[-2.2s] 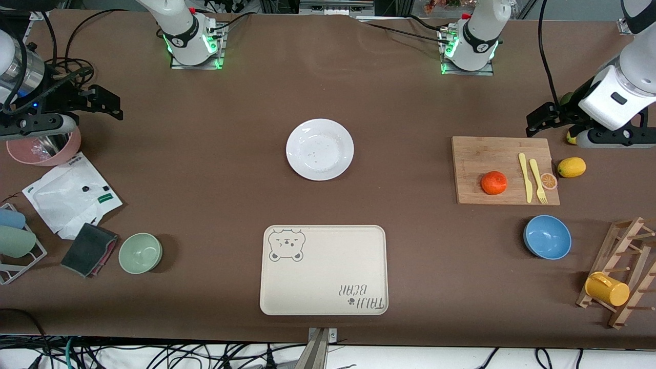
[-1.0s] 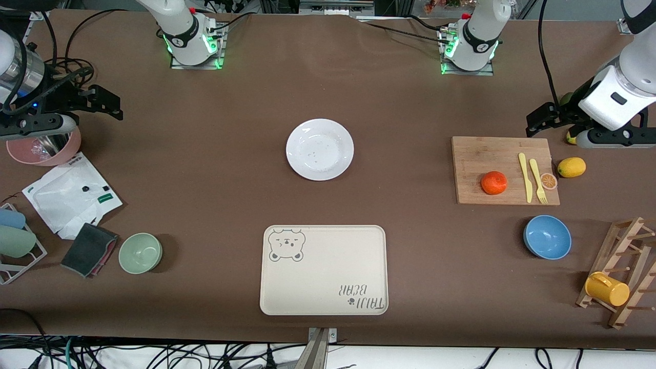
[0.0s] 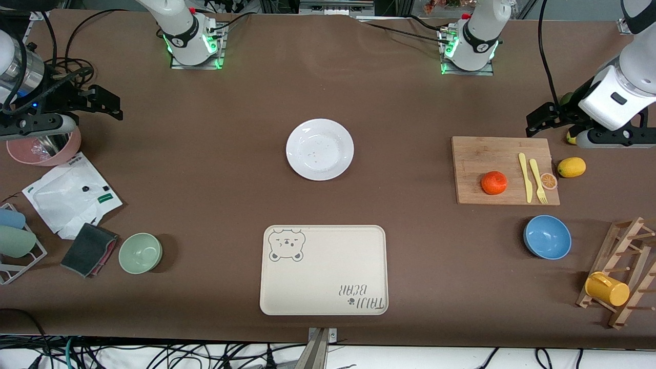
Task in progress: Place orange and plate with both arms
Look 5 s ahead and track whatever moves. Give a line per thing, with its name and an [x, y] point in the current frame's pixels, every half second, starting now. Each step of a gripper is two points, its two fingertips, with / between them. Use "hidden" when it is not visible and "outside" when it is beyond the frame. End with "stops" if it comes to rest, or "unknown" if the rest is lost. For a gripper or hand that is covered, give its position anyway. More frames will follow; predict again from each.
orange fruit: [494, 182] [494, 182] [494, 182] [494, 182] [494, 182] [494, 182] [495, 184] [488, 183] [451, 175] [401, 168] hidden
robot's left gripper: [529, 133]/[569, 133] [528, 133]/[568, 133] [524, 153]/[560, 152] [502, 183]/[532, 182] [486, 185]/[513, 184] [482, 185]/[508, 184] [483, 187]/[504, 187] [480, 186]/[503, 186] [444, 179]/[468, 177] [368, 162]/[390, 155] [330, 145]/[350, 136]

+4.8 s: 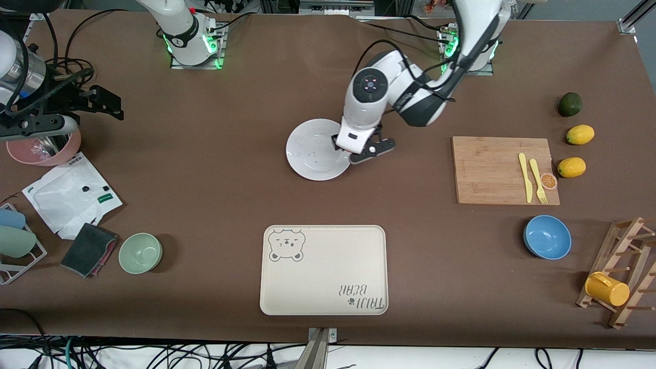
robot's left gripper: [343, 147]/[364, 139] [317, 147]/[337, 139] [313, 152]/[334, 144] [317, 158]/[341, 148] [380, 162]/[410, 151] [453, 158]/[491, 155] [511, 138]/[553, 140] [517, 127]/[557, 131] [516, 130]/[555, 134] [521, 129]/[559, 133] [521, 127]/[559, 131]
robot's right gripper: [81, 121]/[120, 116] [81, 121]/[121, 117] [92, 125]/[129, 119] [142, 144]/[172, 138] [200, 159]/[223, 154] [231, 162]/[249, 154] [250, 155]/[263, 145] [269, 151]/[280, 142] [277, 152]/[288, 143] [285, 151]/[295, 144] [291, 151]/[299, 145]

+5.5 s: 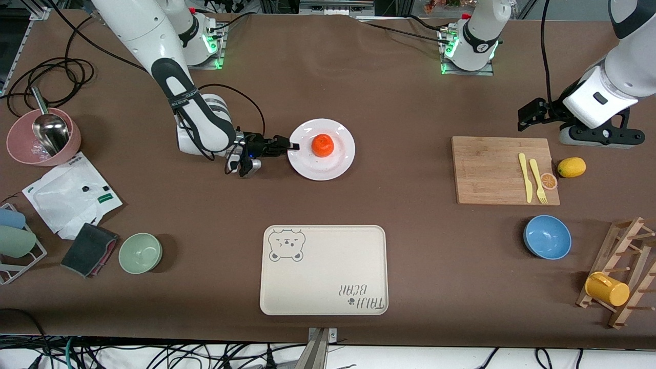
orange fruit: [323, 146] [326, 151] [329, 157] [338, 180] [342, 218] [337, 246] [335, 251] [333, 255] stops
white plate: [322, 150] [324, 154] [326, 158] [333, 181] [336, 218] [332, 246] [329, 250] stops
robot's right gripper: [294, 150]/[299, 147] [297, 149]/[298, 149] [299, 153]/[299, 153] [305, 174]/[306, 174] [310, 214]/[311, 213] [303, 241]/[303, 241] [301, 244]/[301, 244] [297, 245]/[301, 245] [293, 239]/[298, 239] [273, 219]/[281, 216] [222, 182]/[236, 174]

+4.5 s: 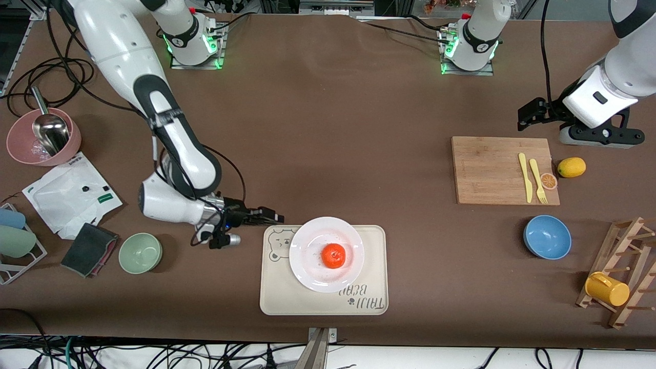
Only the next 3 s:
robot's right gripper: [275, 221]/[282, 218] [226, 184]/[239, 177] [169, 166]/[193, 153] [116, 146]/[150, 135] [96, 136]/[134, 129] stops

